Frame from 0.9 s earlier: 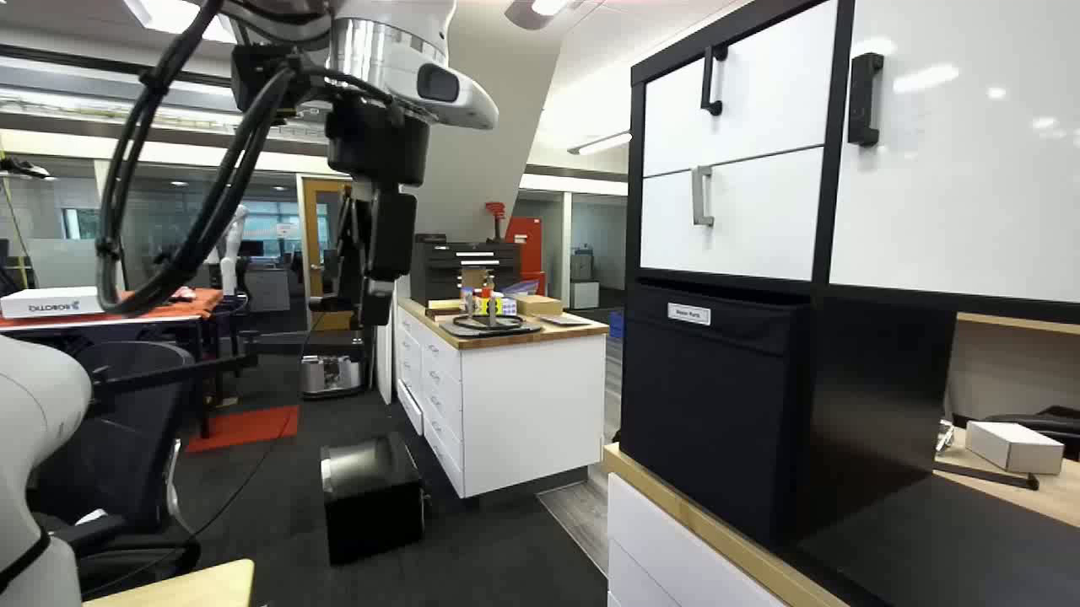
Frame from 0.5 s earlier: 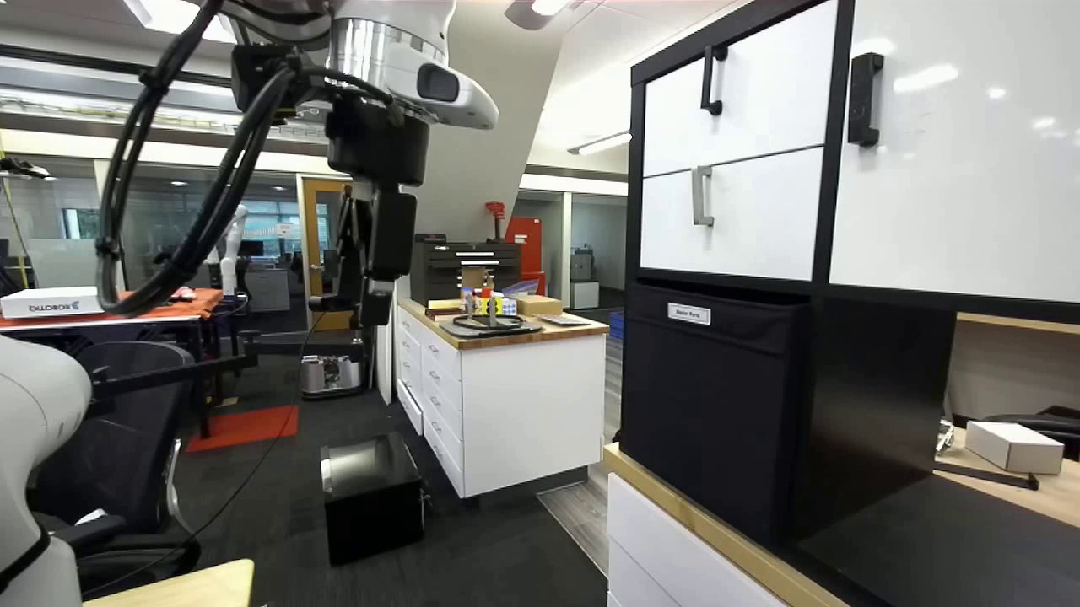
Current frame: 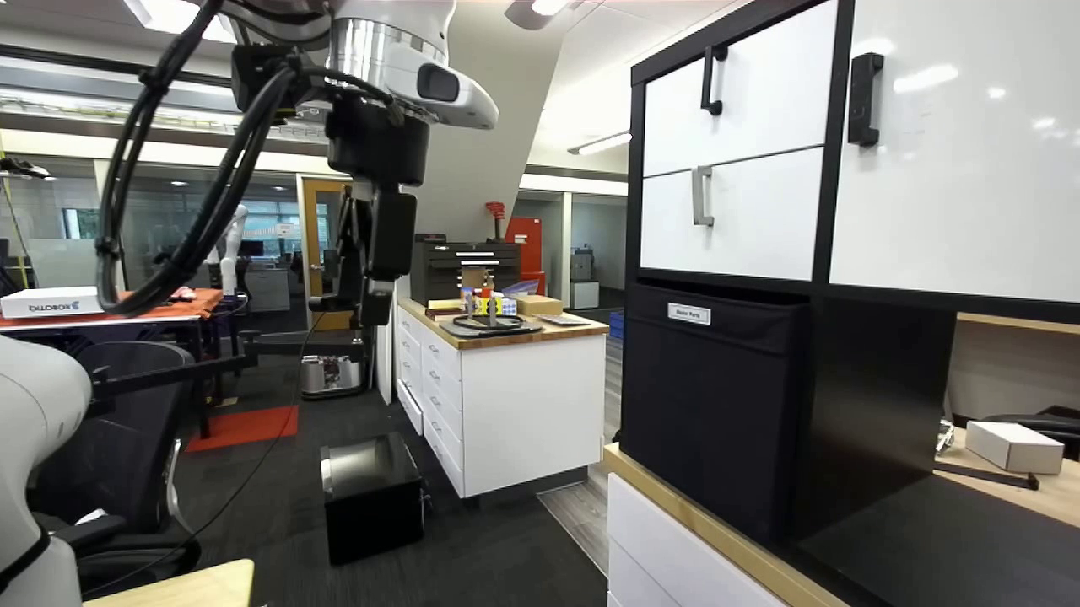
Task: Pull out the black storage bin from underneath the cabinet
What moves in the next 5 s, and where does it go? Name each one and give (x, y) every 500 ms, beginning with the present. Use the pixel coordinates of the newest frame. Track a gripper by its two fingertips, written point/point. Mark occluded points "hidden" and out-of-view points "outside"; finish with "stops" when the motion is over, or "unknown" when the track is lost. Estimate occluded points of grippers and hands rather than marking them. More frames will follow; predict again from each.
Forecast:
gripper: (375, 324)/(353, 301) (375, 324)/(353, 301) (375, 324)/(353, 301) (375, 324)/(353, 301) (375, 324)/(353, 301) (451, 324)/(417, 308) (531, 328)/(488, 316) (600, 327)/(552, 319) (657, 321)/(601, 319) (699, 283)/(636, 293) (733, 276)/(669, 296)

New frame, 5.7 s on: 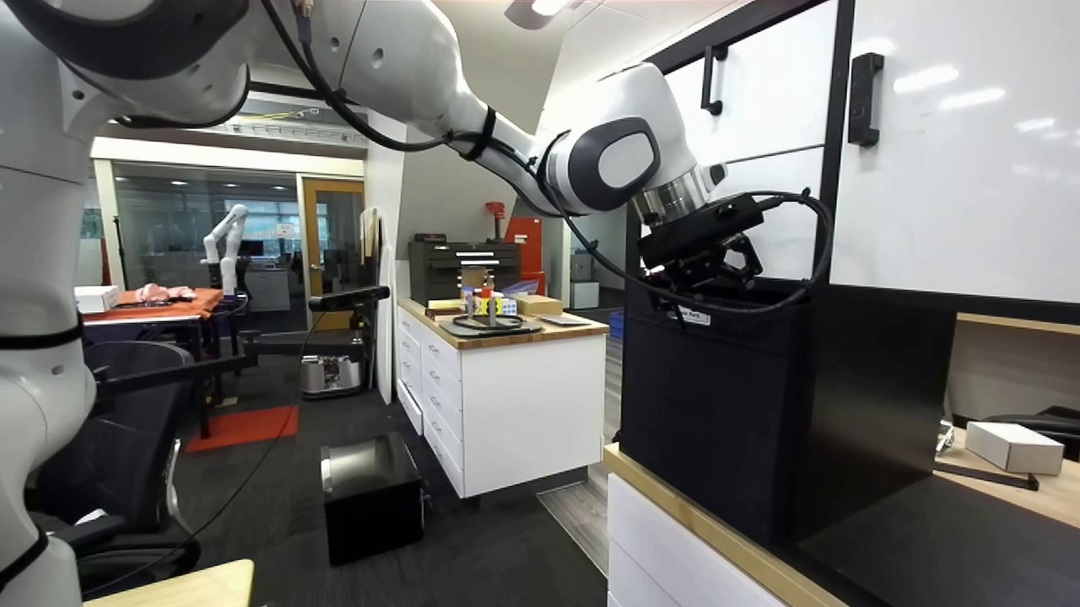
black fabric storage bin: (742, 403) (742, 403) (742, 403) (742, 403) (740, 404) (722, 408) (700, 415) (694, 417) (688, 419) stops
gripper: (746, 305)/(687, 327) (739, 309)/(688, 330) (732, 319)/(689, 338) (727, 325)/(709, 333) (714, 328)/(702, 334) (685, 333)/(673, 338) (650, 342)/(638, 346) (628, 348)/(616, 352) (631, 333)/(603, 344) (625, 238)/(574, 269) (571, 227)/(512, 248)

